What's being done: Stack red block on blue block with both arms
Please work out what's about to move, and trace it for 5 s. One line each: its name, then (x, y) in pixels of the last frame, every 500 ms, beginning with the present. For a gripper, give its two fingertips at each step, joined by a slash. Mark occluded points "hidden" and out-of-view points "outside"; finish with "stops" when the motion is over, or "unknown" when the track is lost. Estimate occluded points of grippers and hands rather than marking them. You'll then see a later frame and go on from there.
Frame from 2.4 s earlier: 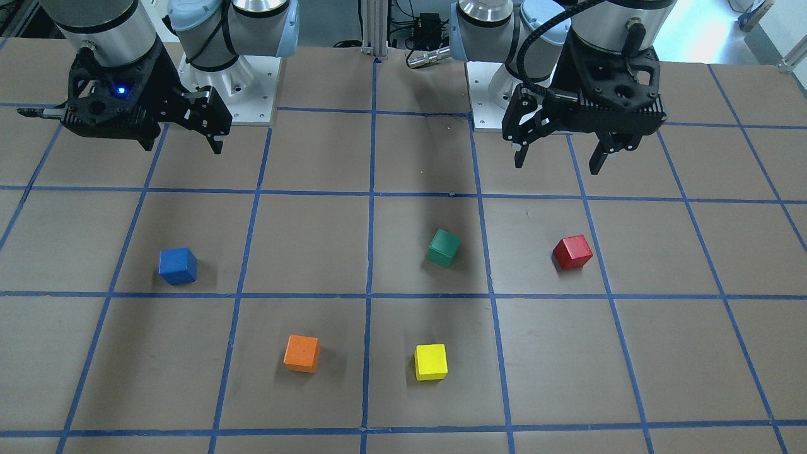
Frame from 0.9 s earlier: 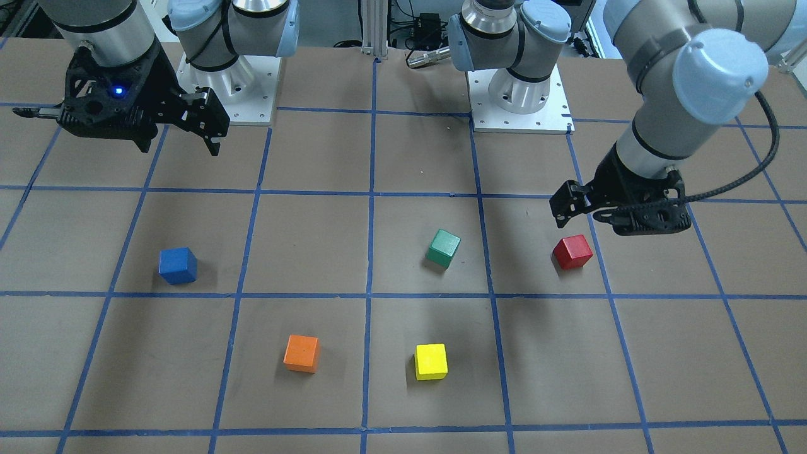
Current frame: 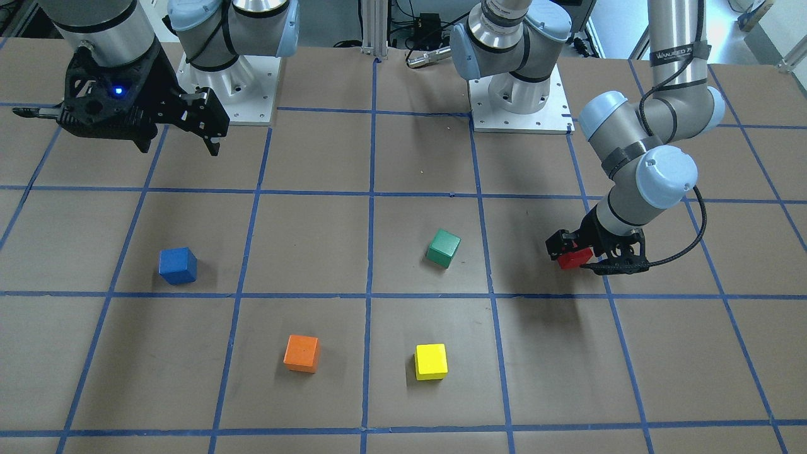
red block: (572, 252) (567, 256) (490, 254) (408, 251) (385, 266) (371, 276) stops
robot's left gripper: (594, 253)/(554, 256) (578, 258)/(555, 258) (540, 267)/(512, 261) (423, 253)/(395, 244) (373, 270)/(348, 260) (385, 284)/(360, 275) (414, 290)/(367, 281) (506, 272)/(446, 263) (580, 224)/(512, 211) (586, 191)/(519, 182) (586, 179)/(521, 172)
robot's right gripper: (215, 152)/(151, 149) (215, 152)/(151, 149) (214, 152)/(151, 149) (214, 152)/(151, 149) (214, 152)/(151, 149) (215, 154)/(152, 150) (215, 154)/(151, 151) (217, 160)/(154, 157) (245, 196)/(185, 193) (326, 246)/(270, 243) (369, 269)/(319, 265)

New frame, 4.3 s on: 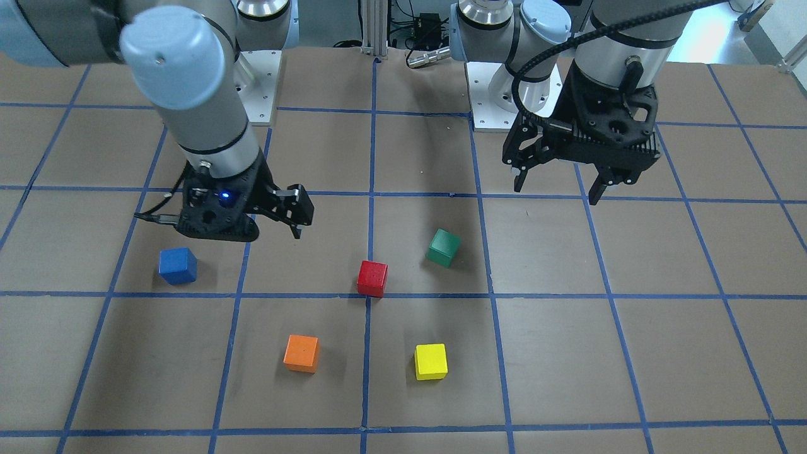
red block: (372, 279) (372, 279) (372, 279) (372, 279) (372, 281) (363, 282) (326, 276) (253, 265) (180, 254) (158, 253) (168, 258)
robot's left gripper: (587, 200)/(519, 188) (586, 182)/(520, 175) stops
robot's right gripper: (296, 232)/(239, 228) (359, 264)/(307, 261) (386, 272)/(339, 268) (392, 278)/(348, 273) (392, 280)/(352, 275) (384, 281)/(358, 278) (337, 276)/(309, 272) (222, 249)/(190, 246) (173, 242)/(142, 243) (183, 250)/(154, 252) (189, 256)/(160, 259)

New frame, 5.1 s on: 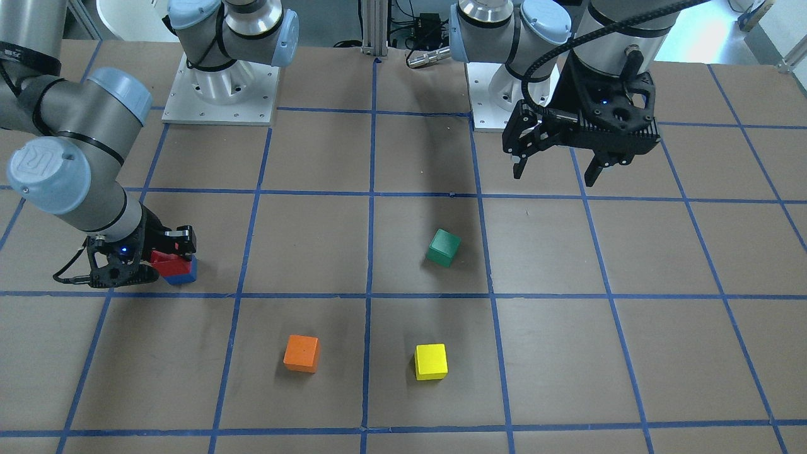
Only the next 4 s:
robot's right gripper: (189, 256)/(160, 260) (185, 255)/(156, 260) (184, 259)/(155, 264) (187, 259)/(152, 264) (189, 255)/(139, 262) (175, 234)/(120, 239) (180, 186)/(121, 185) (232, 165)/(173, 161) (237, 153)/(178, 148)

